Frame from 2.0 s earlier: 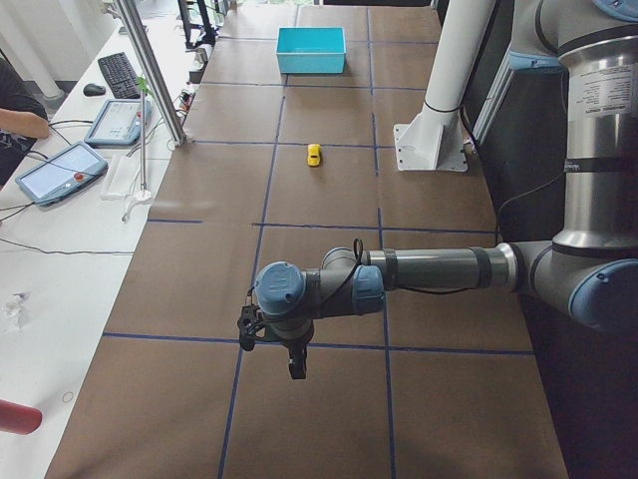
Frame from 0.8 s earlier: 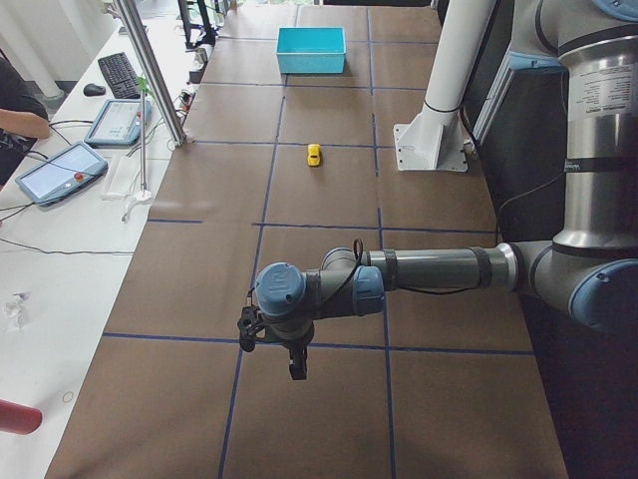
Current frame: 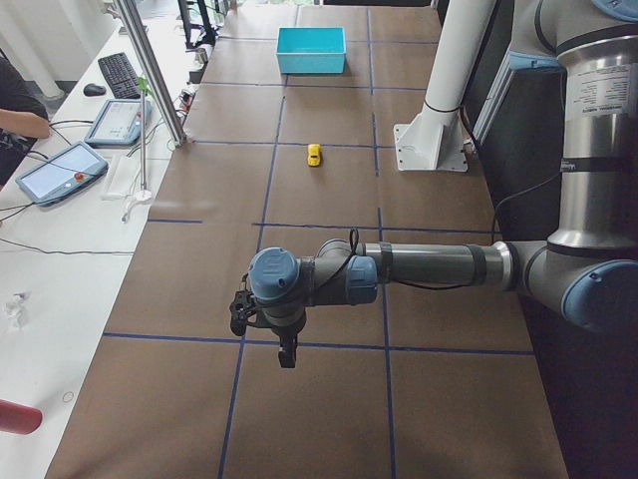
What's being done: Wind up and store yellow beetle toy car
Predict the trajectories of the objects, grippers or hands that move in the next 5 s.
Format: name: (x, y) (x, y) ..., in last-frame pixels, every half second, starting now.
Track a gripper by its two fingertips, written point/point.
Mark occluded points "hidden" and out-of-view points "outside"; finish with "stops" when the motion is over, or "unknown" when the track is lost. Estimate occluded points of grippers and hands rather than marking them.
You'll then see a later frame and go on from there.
robot's left gripper: (291, 355)/(294, 318) (256, 278)/(270, 248) (252, 206)/(273, 185) (265, 171)/(288, 156) (287, 144)/(310, 135) (297, 135)/(320, 129) (297, 128)/(320, 127) (303, 133)/(325, 133) (306, 139)/(328, 139) (305, 143)/(326, 144) (306, 146)/(327, 146)

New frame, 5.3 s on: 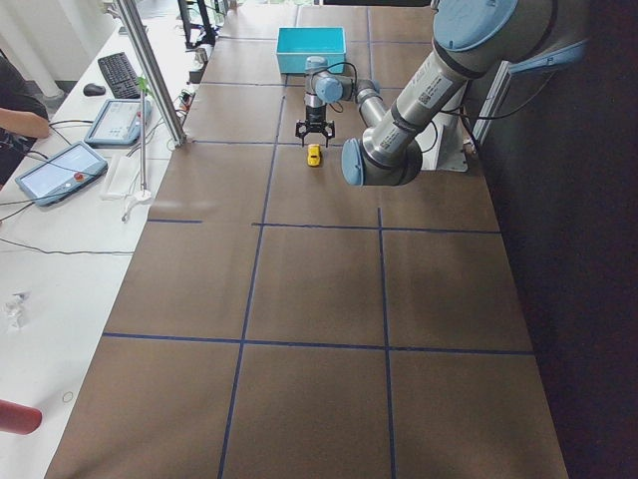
yellow beetle toy car: (314, 155) (314, 155) (315, 153) (316, 147) (318, 142) (322, 136) (325, 131) (325, 133) (325, 136) (327, 145) (327, 152)
robot's left gripper: (305, 147)/(326, 147) (306, 148)/(326, 149) (307, 149)/(322, 149) (308, 146)/(320, 147) (312, 137)/(323, 138) (320, 128)/(331, 128) (320, 123)/(332, 124) (320, 126)/(331, 127) (320, 129)/(332, 129) (322, 137)/(334, 137) (323, 147)/(335, 148)

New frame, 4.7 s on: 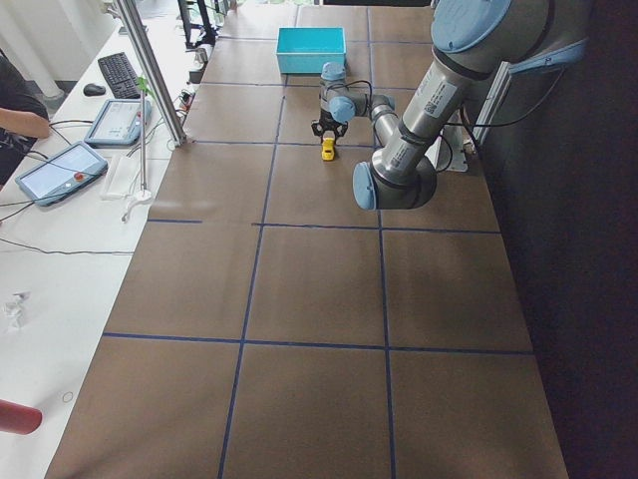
yellow beetle toy car: (328, 149) (326, 155) hidden hidden hidden (325, 79) stops
robot's left gripper: (323, 142)/(335, 142) (322, 150)/(334, 151) (321, 158)/(333, 158) (311, 164)/(333, 165) (301, 165)/(324, 167) (298, 168)/(322, 169) (303, 189)/(330, 189) (287, 237)/(314, 226) (285, 290)/(304, 263) (285, 321)/(300, 288) (296, 334)/(303, 299)
robot's right gripper: (330, 6)/outside (330, 6)/outside (330, 6)/outside (330, 6)/outside (330, 6)/outside (330, 6)/outside (326, 4)/outside (319, 3)/outside (317, 17)/(310, 9) (319, 30)/(308, 25) (324, 48)/(309, 44)

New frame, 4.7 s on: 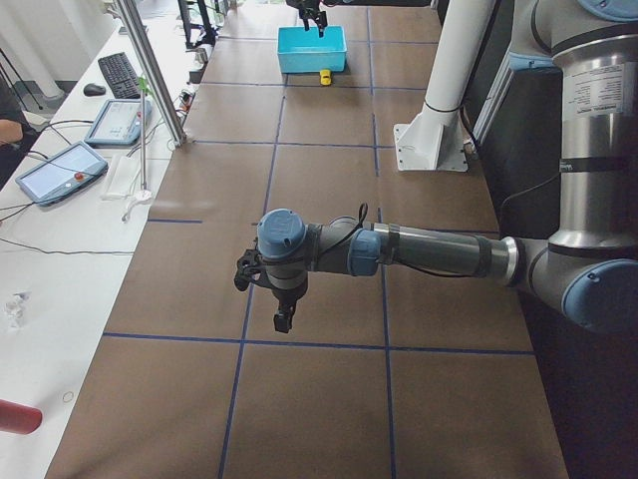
yellow beetle toy car: (325, 77) (325, 77) (325, 77) (325, 77) (325, 77) (325, 77) (325, 77) (325, 77) (326, 77) (328, 73) (323, 54)
robot's left gripper: (289, 327)/(299, 293) (302, 341)/(308, 305) (310, 355)/(313, 318) (312, 357)/(314, 320) stops
robot's right gripper: (321, 40)/(308, 35) (328, 57)/(310, 53) (333, 66)/(313, 65) (335, 68)/(315, 69) (336, 68)/(317, 70) (334, 74)/(315, 76) (336, 75)/(318, 77) (338, 76)/(320, 79) (336, 78)/(323, 81) (334, 78)/(325, 79) (329, 65)/(320, 66)

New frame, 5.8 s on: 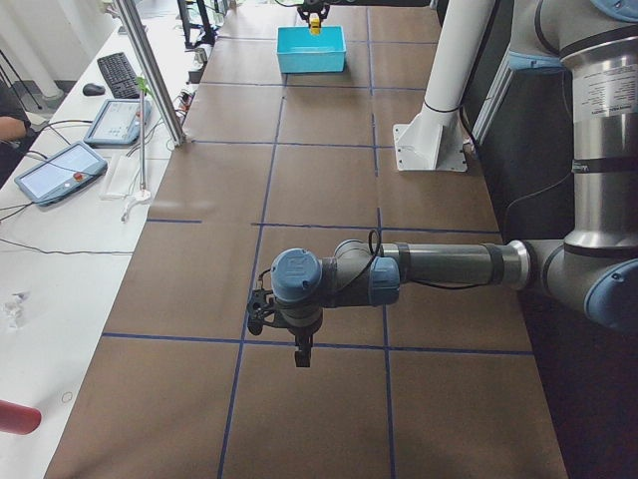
yellow beetle toy car: (315, 26) (313, 33) (311, 40) (312, 44) (313, 49) hidden hidden hidden hidden hidden hidden
robot's left gripper: (307, 358)/(309, 320) (304, 358)/(306, 319) (305, 358)/(307, 319) (304, 357)/(306, 318) (303, 359)/(305, 319) (305, 364)/(306, 324) (306, 365)/(306, 325) (307, 366)/(307, 326) (312, 377)/(310, 336) (322, 383)/(318, 341) (322, 376)/(317, 334)
robot's right gripper: (321, 31)/(311, 32) (320, 35)/(311, 36) (317, 45)/(308, 45) (318, 57)/(310, 57) (319, 59)/(311, 59) (320, 58)/(312, 59) (323, 54)/(306, 54) (320, 31)/(302, 30) (319, 9)/(304, 4) (321, 3)/outside (325, 1)/outside

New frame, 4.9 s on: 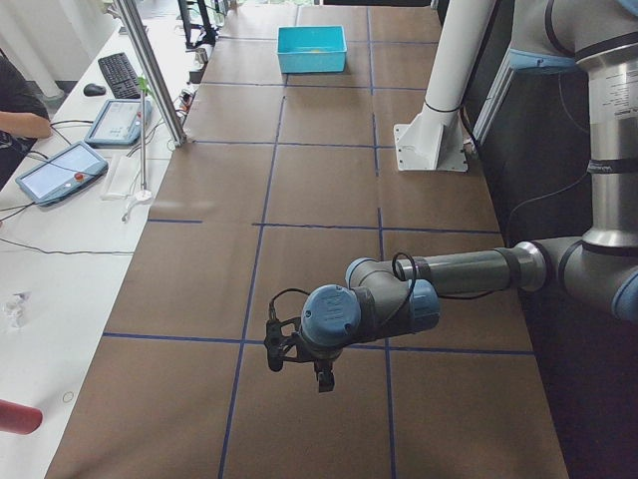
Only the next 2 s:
robot's left gripper: (322, 377)/(317, 335) (319, 373)/(315, 331) (313, 369)/(311, 328) (308, 366)/(307, 325) (305, 365)/(304, 323)

